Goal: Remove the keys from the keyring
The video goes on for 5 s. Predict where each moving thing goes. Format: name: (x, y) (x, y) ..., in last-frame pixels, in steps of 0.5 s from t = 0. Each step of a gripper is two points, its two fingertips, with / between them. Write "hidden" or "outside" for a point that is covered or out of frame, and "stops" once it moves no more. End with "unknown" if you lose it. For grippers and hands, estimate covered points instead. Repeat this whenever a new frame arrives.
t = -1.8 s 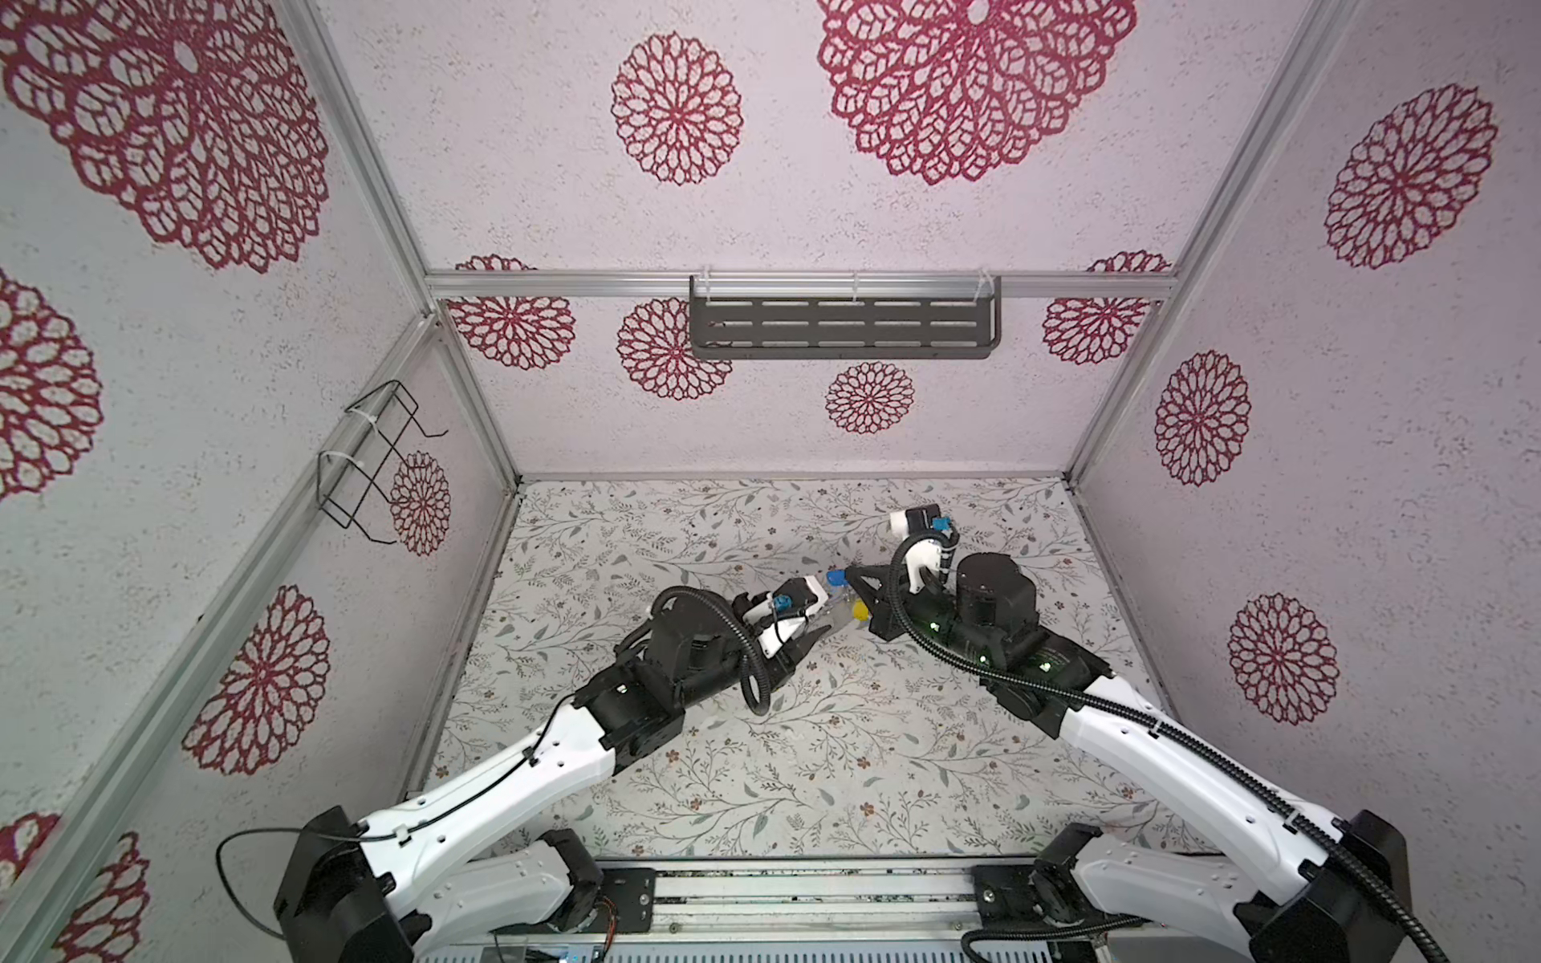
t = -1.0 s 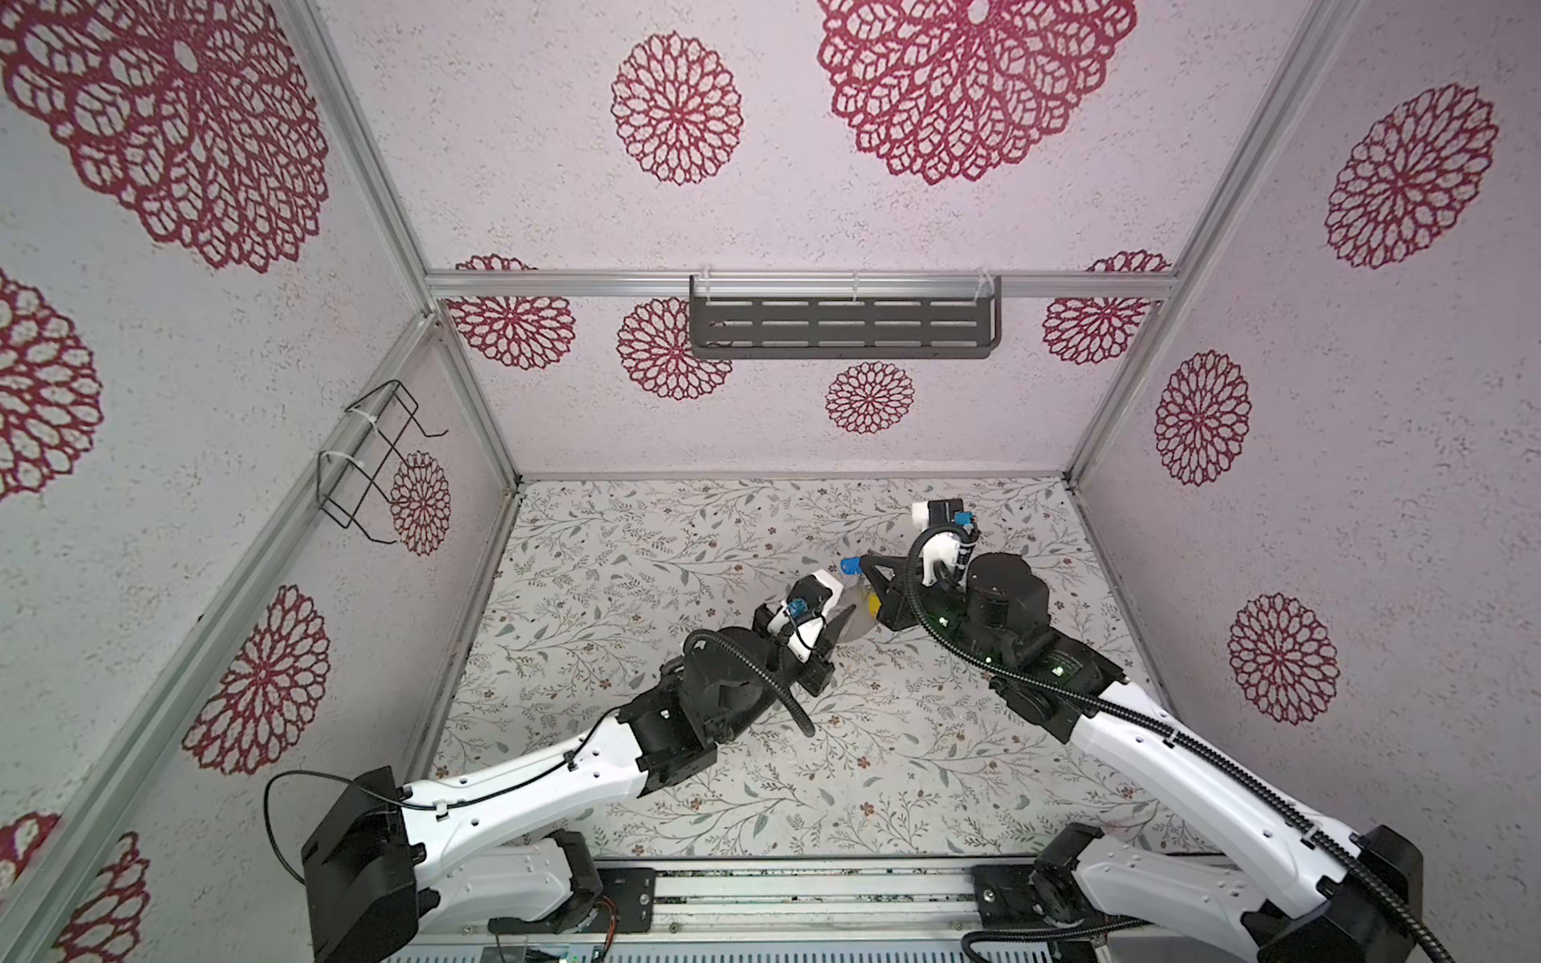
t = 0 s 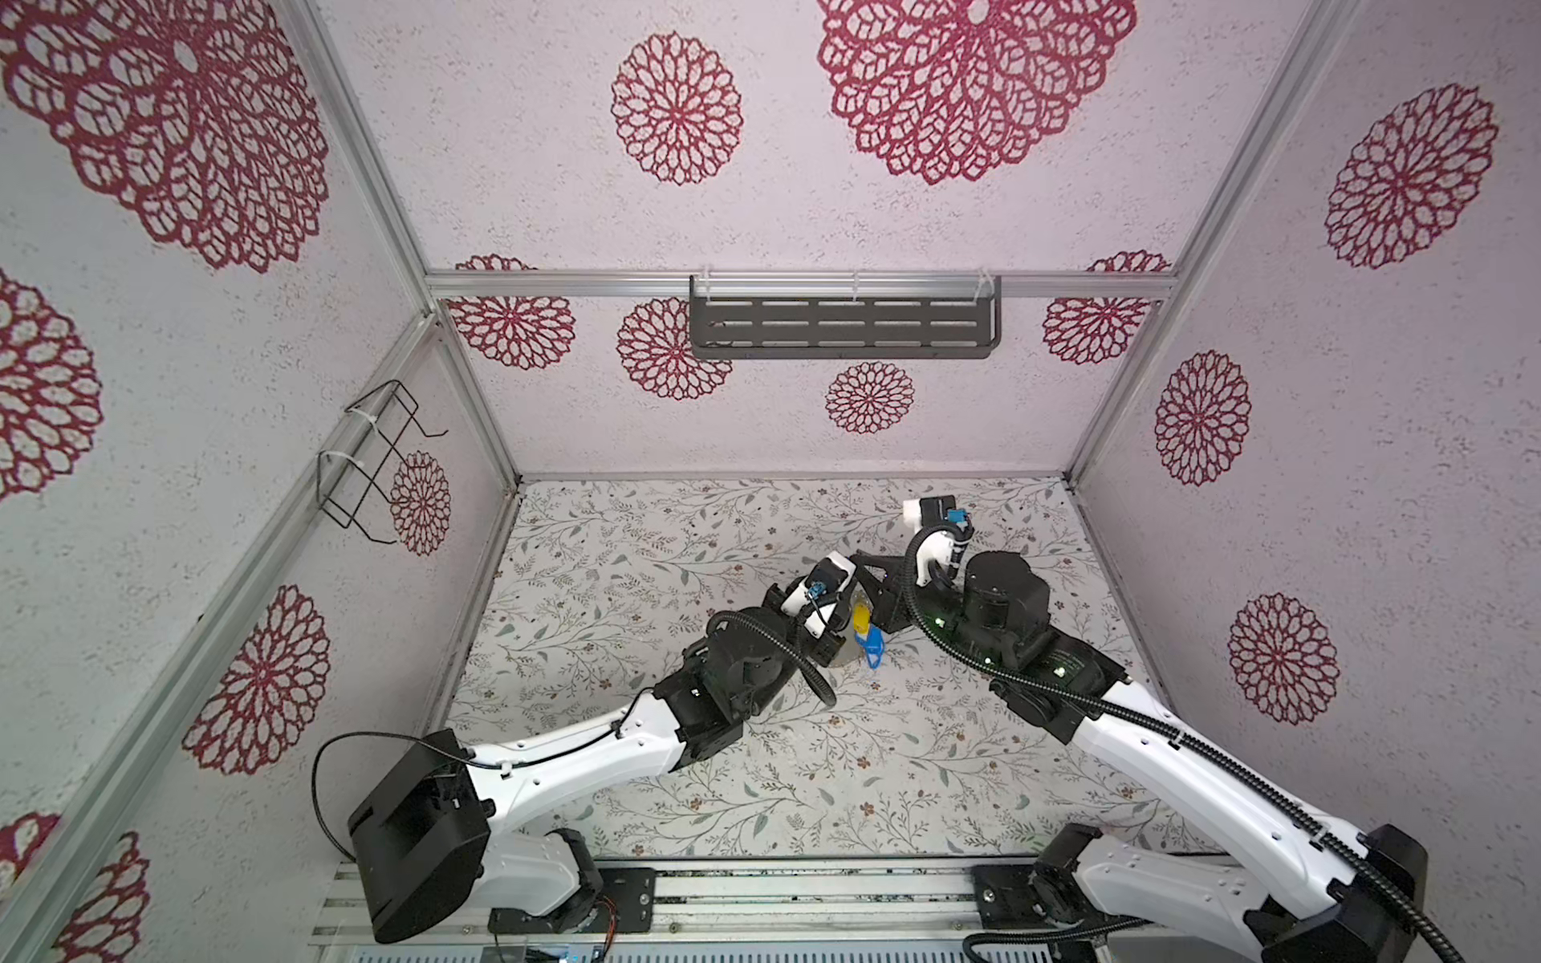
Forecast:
key with yellow tag: (860, 619) (857, 608) (852, 618) (826, 662) (811, 677) (832, 631) (841, 612) (854, 614) stops
key with blue tag: (874, 645) hidden (853, 640) (830, 667) (813, 678) (834, 666) (851, 628) stops
robot's left gripper: (835, 568)/(851, 580) (839, 575)/(842, 578) (802, 572)/(821, 586) (812, 577)/(832, 596) (816, 575)/(838, 595) (794, 577)/(814, 594) (814, 564)/(833, 582) (815, 566)/(835, 584) (816, 572)/(836, 591) (819, 575)/(840, 595) (819, 575)/(830, 585)

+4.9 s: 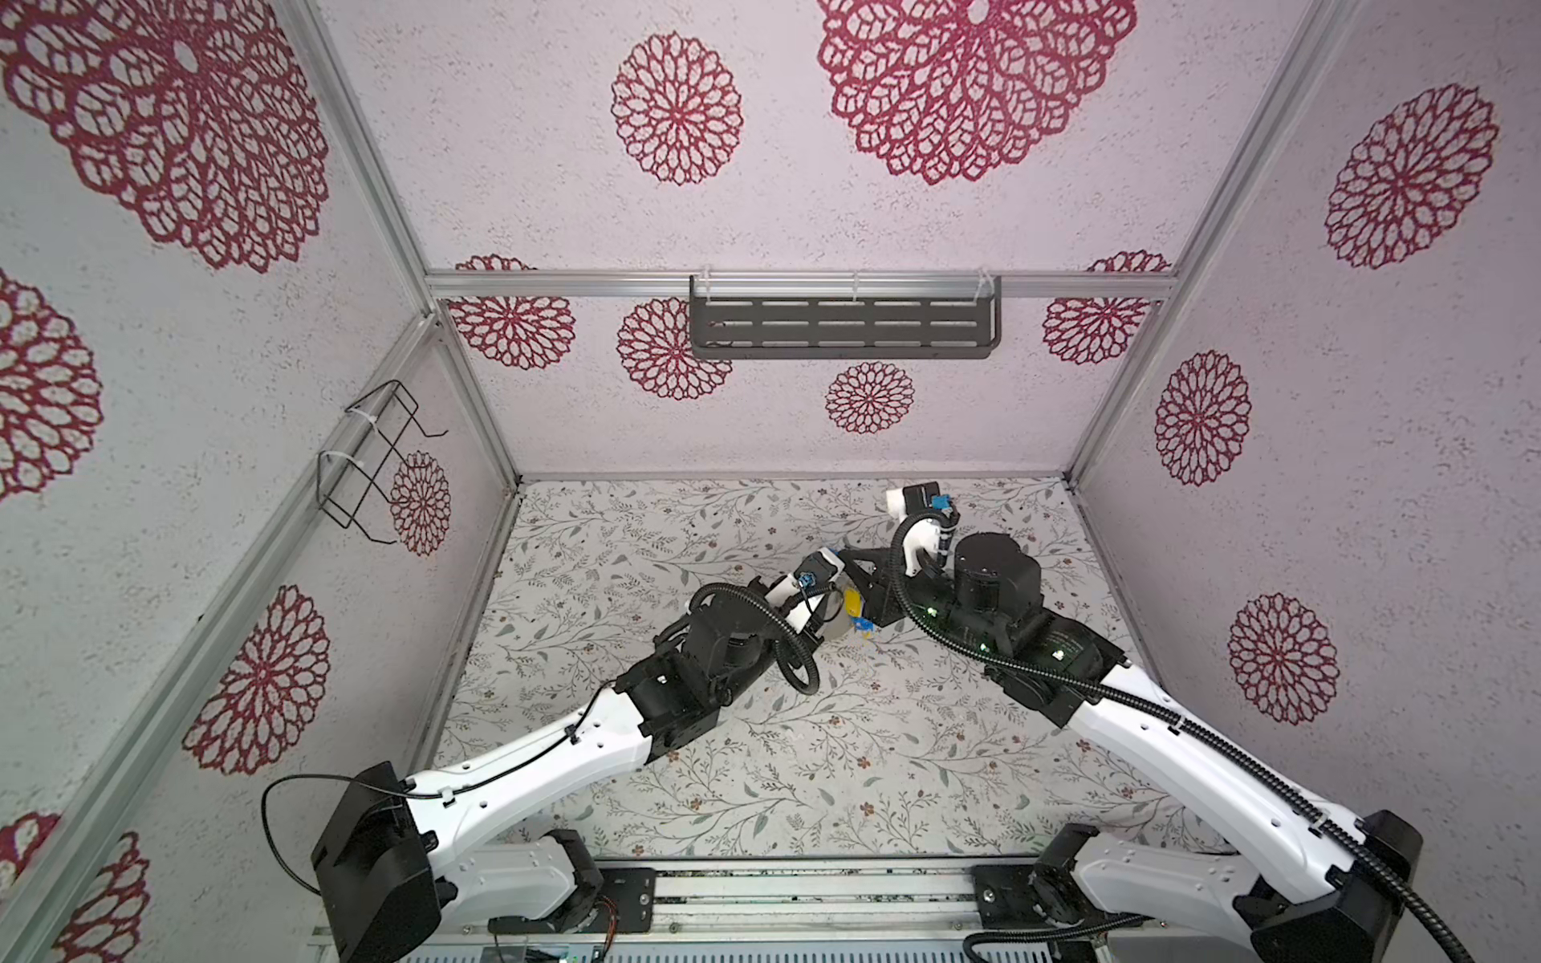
flat metal keyring: (828, 614) (826, 620) (826, 613) (807, 642) (796, 647) (791, 646) (790, 651) (790, 658) (787, 664) stops
key with blue tag: hidden hidden hidden (826, 638) (831, 655) hidden (823, 671) (821, 678) stops
key with yellow tag: (852, 602) (850, 612) (844, 600) (822, 638) (816, 650) hidden (811, 661) (809, 668) (806, 673) stops
key with blue tag: (862, 624) (860, 636) (844, 615) (827, 650) (828, 662) hidden (823, 675) (821, 682) stops
robot's left gripper: (819, 576)/(830, 587) (821, 571)/(836, 585) (832, 576)/(833, 577) (812, 625)/(813, 626) (805, 628)/(806, 629) (804, 626)/(804, 627) (799, 630)/(799, 631) (800, 641)/(800, 642) stops
robot's right gripper: (840, 556)/(841, 556) (834, 561)/(834, 561) (833, 561)/(834, 560) (861, 577)/(883, 570) (815, 634)/(839, 609) (802, 648)/(825, 617) (806, 638)/(812, 630) (816, 619)/(816, 618) (808, 647)/(826, 621) (795, 660)/(811, 636) (795, 660)/(807, 640)

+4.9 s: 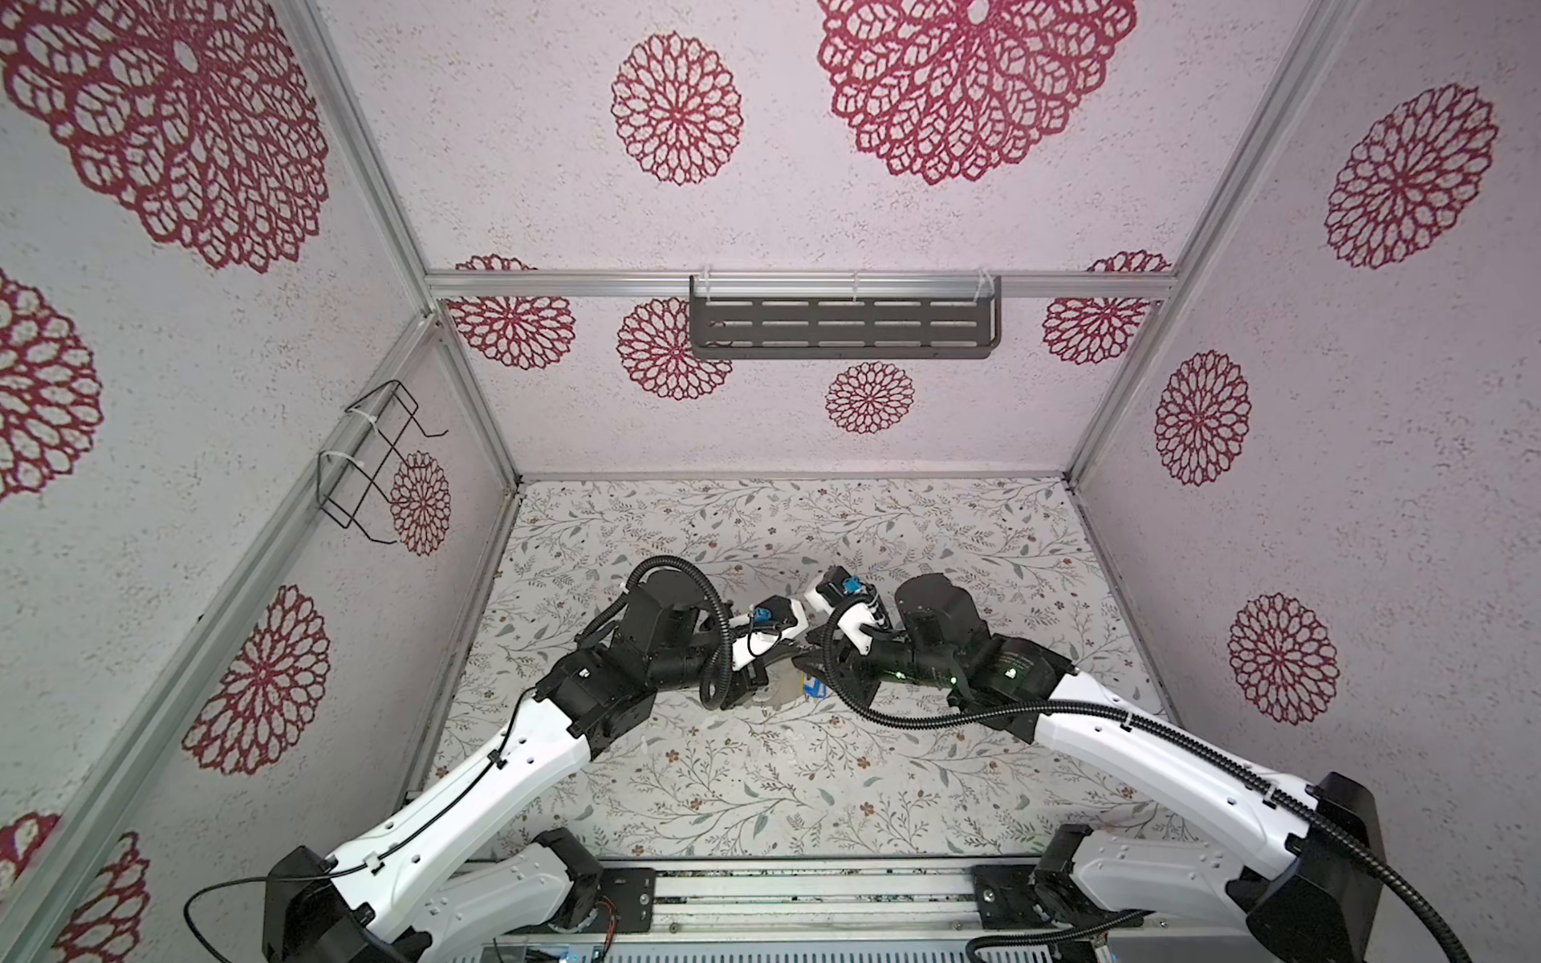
robot's right gripper: (795, 661)/(809, 639) (803, 656)/(806, 652) (806, 653)/(808, 649) (804, 650)/(805, 648) (805, 646)/(809, 640) (813, 639)/(815, 637) (815, 633)/(817, 630) (819, 644)/(823, 639) (817, 635)/(818, 633) (820, 632)/(821, 631) (825, 625)/(826, 624)

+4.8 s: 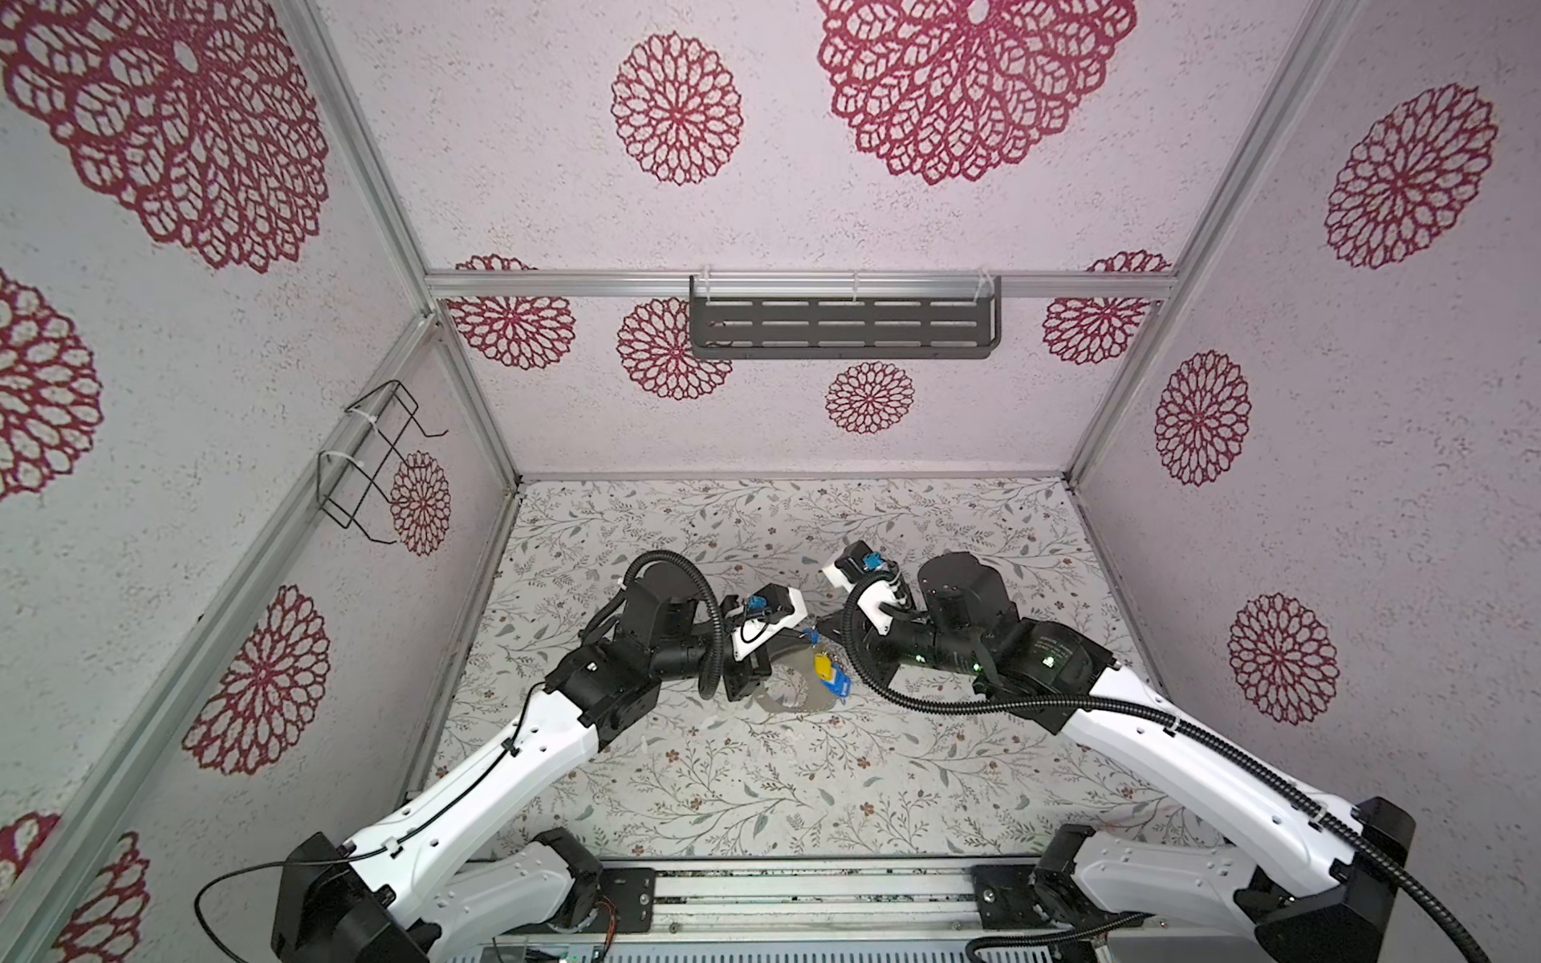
flat metal keyring: (795, 677) (805, 678) (815, 680) (826, 681) (830, 673) (835, 665) (836, 653) (833, 638) (836, 643) (834, 655) (833, 667)
key with blue tag: (838, 679) (844, 672) (851, 664) (857, 657) (856, 648) (855, 639) (855, 633) hidden hidden hidden (852, 631)
key with yellow tag: (824, 667) (828, 659) (833, 651) (838, 643) (838, 634) (838, 624) (834, 614) (826, 602) (840, 607) (837, 622) (833, 638)
key with blue tag: (838, 686) (848, 684) (857, 681) (867, 679) (865, 667) (863, 655) (862, 648) hidden (862, 638) (857, 643) (852, 648)
robot's left gripper: (809, 643)/(809, 644) (813, 629)/(813, 630) (809, 616)/(809, 617) (803, 604)/(804, 604) (799, 594)/(799, 594) (797, 585)/(797, 585) (808, 577)/(809, 577) (804, 571)/(804, 571) (813, 579)/(813, 579) (819, 580)/(820, 580) (816, 609)/(816, 609)
robot's right gripper: (820, 625)/(821, 624) (833, 619)/(833, 618) (836, 616)/(836, 615) (836, 608)/(837, 607) (836, 604)/(837, 604) (834, 599)/(835, 598) (836, 593)/(837, 592) (831, 583)/(831, 582) (835, 568)/(836, 567) (838, 562)/(839, 561) (840, 595)/(840, 595)

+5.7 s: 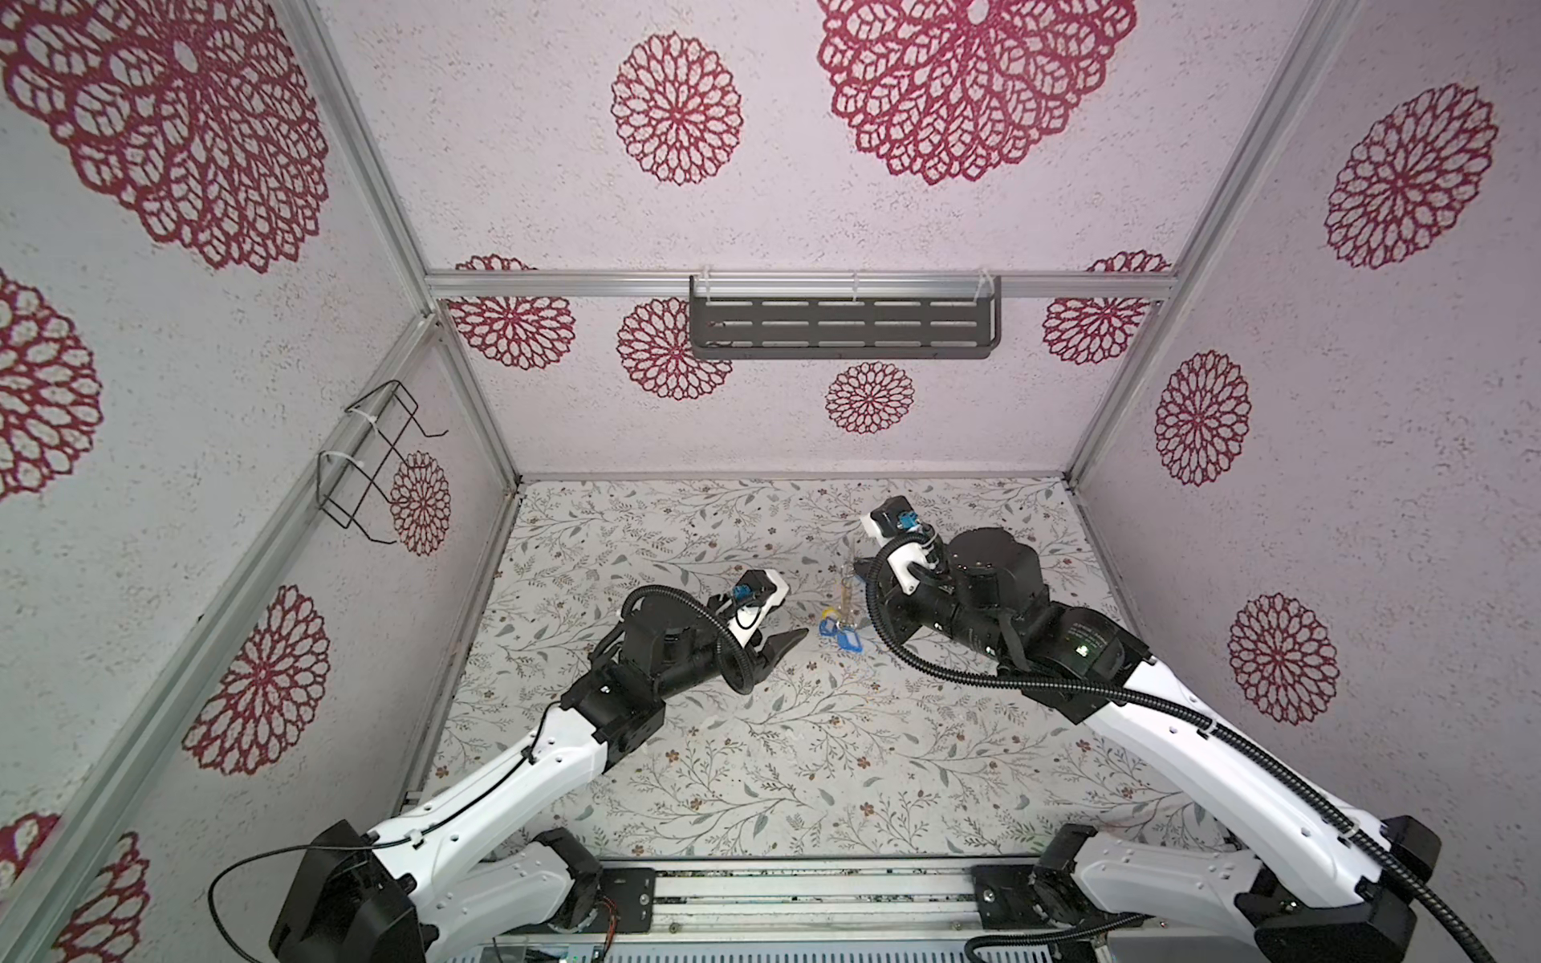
flat metal keyring: (850, 607) (842, 612) (835, 622) (831, 634) (829, 635) (833, 635) (838, 634) (842, 633) stops
key with blue tag: (845, 638) (825, 630) (811, 637) (841, 666) (872, 667) (853, 666) (833, 665) (824, 664) (833, 663) (841, 665) (850, 671)
robot's left gripper: (783, 603)/(804, 631) (772, 555)/(795, 585) (805, 572)/(814, 590) (827, 575)/(834, 590) (840, 578)/(843, 585) (842, 578)/(845, 586) (844, 583)/(844, 583) (831, 565)/(831, 565) (826, 542)/(826, 542) (813, 525)/(813, 525) (827, 585)/(838, 600)

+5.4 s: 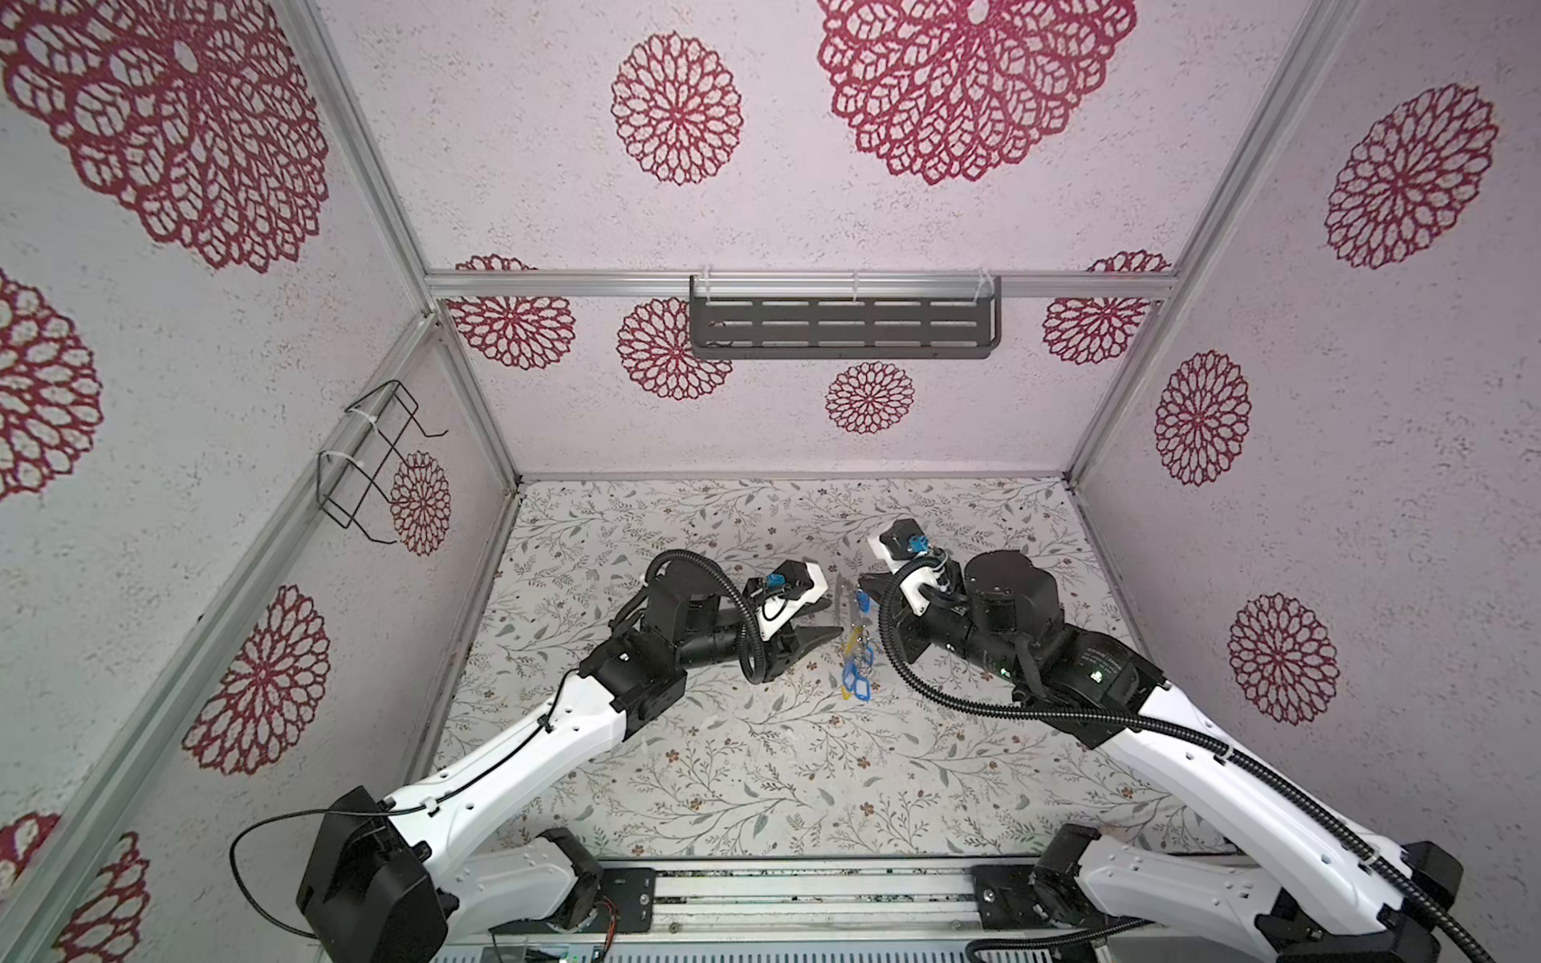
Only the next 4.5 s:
key with yellow tag: (848, 645) (845, 650) (845, 650) (859, 639) (848, 634) (848, 638) (836, 640) (836, 631) (837, 621) (838, 612)
robot's left gripper: (829, 605)/(839, 630) (835, 591)/(843, 614) (842, 592)/(847, 607) (852, 595)/(854, 599) (852, 595)/(854, 601) (851, 589)/(855, 602) (854, 588)/(857, 597) (858, 596)/(858, 596) (848, 571)/(848, 571) (838, 553)/(838, 553)

